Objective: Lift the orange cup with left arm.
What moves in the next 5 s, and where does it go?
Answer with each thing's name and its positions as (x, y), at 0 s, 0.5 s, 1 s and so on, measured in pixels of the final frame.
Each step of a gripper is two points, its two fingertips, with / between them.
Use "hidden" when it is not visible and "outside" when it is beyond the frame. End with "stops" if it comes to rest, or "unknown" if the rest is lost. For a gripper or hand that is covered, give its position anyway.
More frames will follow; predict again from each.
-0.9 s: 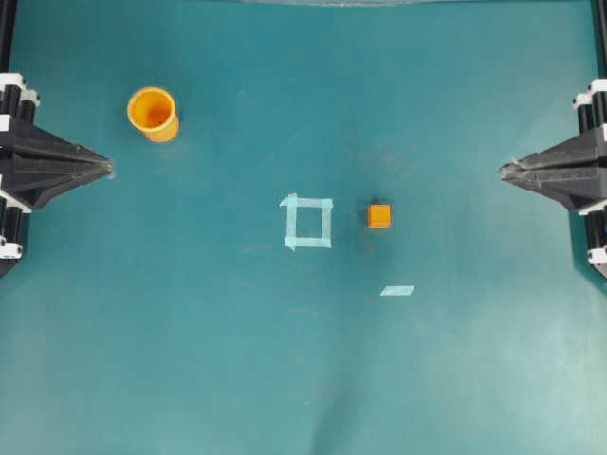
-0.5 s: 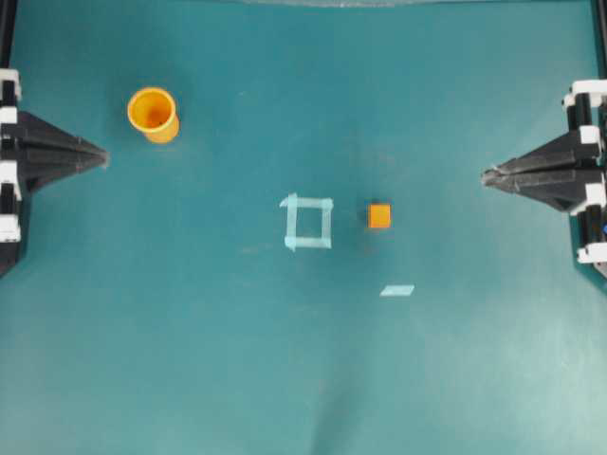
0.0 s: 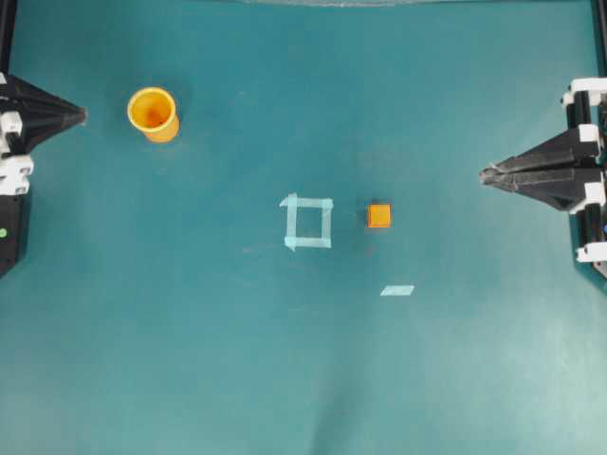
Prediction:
robot's left gripper: (86, 111)/(89, 118) (89, 118)/(93, 124) (87, 127)/(108, 165) (102, 130)/(124, 164) (115, 139)/(139, 172) (122, 130)/(147, 161) (119, 134)/(144, 165) (117, 138)/(143, 168) (124, 132)/(149, 157) (121, 137)/(147, 166) (125, 134)/(153, 177)
robot's right gripper: (486, 191)/(484, 166) (483, 193)/(481, 168) (482, 193)/(480, 168) (481, 193)/(479, 168) (479, 194)/(477, 169) (479, 193)/(477, 169) (478, 194)/(476, 169) (478, 193)/(476, 168) (473, 196)/(471, 171) stops

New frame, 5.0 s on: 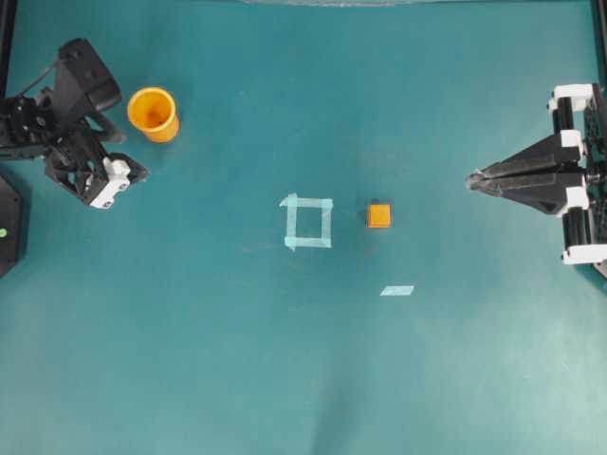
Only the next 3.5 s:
orange cup: (154, 115) (154, 115) (158, 114) (165, 112) (168, 110) (170, 105) (160, 95) (148, 75)
robot's left gripper: (123, 134)/(151, 176) (138, 137)/(163, 180) (141, 116)/(169, 157) (156, 106)/(186, 144) (164, 98)/(192, 135) (166, 99)/(190, 131) (158, 87)/(183, 120) (149, 68)/(173, 106)

